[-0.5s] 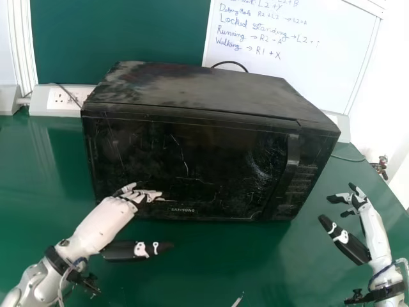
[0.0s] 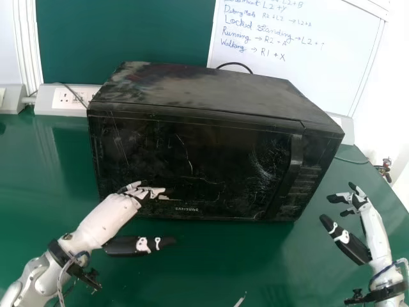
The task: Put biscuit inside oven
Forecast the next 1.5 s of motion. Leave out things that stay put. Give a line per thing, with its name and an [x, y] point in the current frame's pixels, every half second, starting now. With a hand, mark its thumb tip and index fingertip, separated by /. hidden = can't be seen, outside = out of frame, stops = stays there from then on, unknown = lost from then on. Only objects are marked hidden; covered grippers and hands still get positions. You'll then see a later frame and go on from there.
left robot hand: [175, 240]/[174, 191] [177, 237]/[178, 188] [173, 242]/[172, 193] [133, 239]/[145, 189]

